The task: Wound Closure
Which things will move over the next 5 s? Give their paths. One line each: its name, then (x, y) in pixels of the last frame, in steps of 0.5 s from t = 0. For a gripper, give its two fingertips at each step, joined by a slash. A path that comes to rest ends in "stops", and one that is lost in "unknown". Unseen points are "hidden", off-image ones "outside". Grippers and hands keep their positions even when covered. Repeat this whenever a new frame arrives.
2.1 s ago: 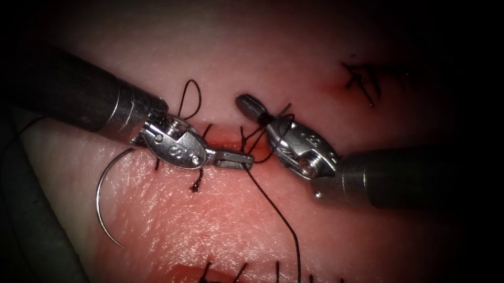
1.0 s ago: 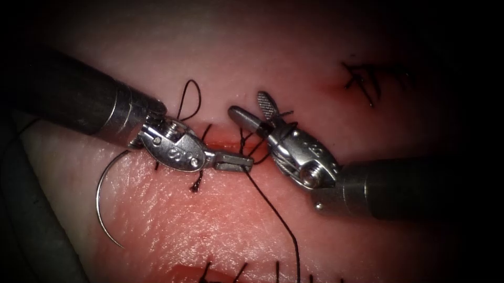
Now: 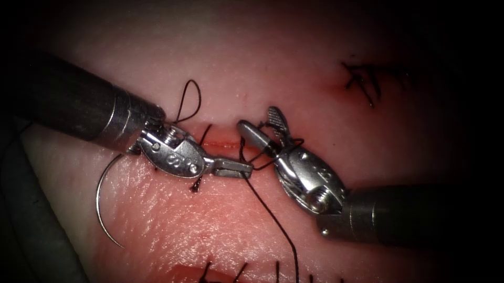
black suture thread: (215, 170) (213, 166) (206, 156) (200, 142) (200, 132) (197, 128) (187, 124) (181, 121) (186, 125) stops
left gripper: (253, 168)/(250, 175) (250, 159)/(248, 166) (239, 123)/(238, 130) (234, 73)/(232, 81) (242, 34)/(241, 42) (240, 17)/(238, 24) (215, 7)/(213, 14) (199, 4)/(198, 10) (210, 15)/(209, 23) (214, 24)/(213, 32) (216, 24)/(215, 32)
right gripper: (239, 123)/(272, 108) (256, 112)/(263, 108) (254, 120)/(261, 117) (251, 134)/(257, 130) (245, 150)/(251, 146) (241, 170)/(246, 166) (241, 189)/(246, 184) (239, 193)/(256, 182) (235, 174)/(268, 155) (236, 155)/(261, 142) (241, 145)/(247, 140)

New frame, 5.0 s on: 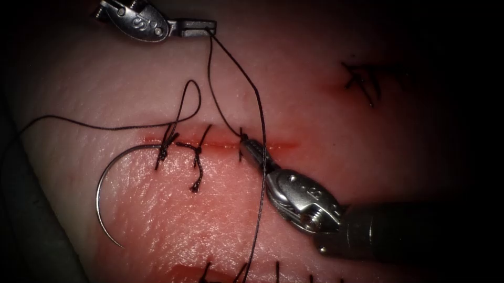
black suture thread: (188, 127) (184, 123) (171, 122) stops
left gripper: (216, 24)/(215, 32) (212, 13)/(210, 21) (173, 9)/(172, 16) (172, 7)/(171, 15) stops
right gripper: (241, 145)/(247, 140) (243, 155)/(248, 151) (242, 162)/(247, 158) (240, 166)/(257, 156) (239, 171)/(266, 154) (242, 159)/(260, 149) (240, 154)/(253, 146) (239, 157)/(244, 153) (238, 180)/(249, 172) (234, 175)/(263, 151) (229, 161)/(253, 142)

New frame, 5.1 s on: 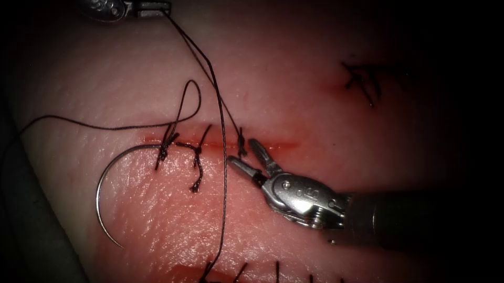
black suture thread: (169, 120) (169, 120) (169, 120) (169, 120) (169, 121) (167, 121) (160, 120) stops
left gripper: (171, 5)/(170, 13) (171, 5)/(170, 13) (171, 5)/(170, 13) (171, 5)/(170, 13) (171, 5)/(170, 13) (165, 3)/(163, 11) (146, 0)/(144, 6) (140, 1)/(139, 6) (146, 2)/(145, 9) stops
right gripper: (228, 159)/(251, 140) (239, 153)/(244, 147) (233, 159)/(253, 143) (232, 162)/(256, 142) (236, 160)/(249, 150) (243, 165)/(248, 161) (252, 175)/(258, 171) (247, 171)/(263, 161) (235, 160)/(268, 139) (236, 161)/(253, 149) (238, 162)/(243, 158)

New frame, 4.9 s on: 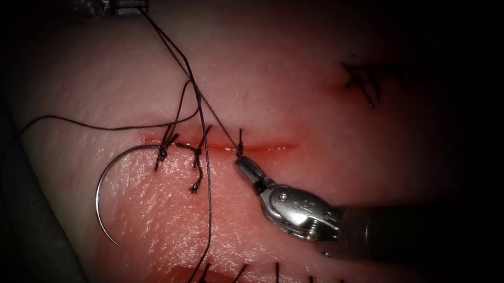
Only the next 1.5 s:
right gripper: (237, 161)/(242, 157) (241, 167)/(246, 163) (243, 172)/(250, 167) (243, 173)/(250, 169)

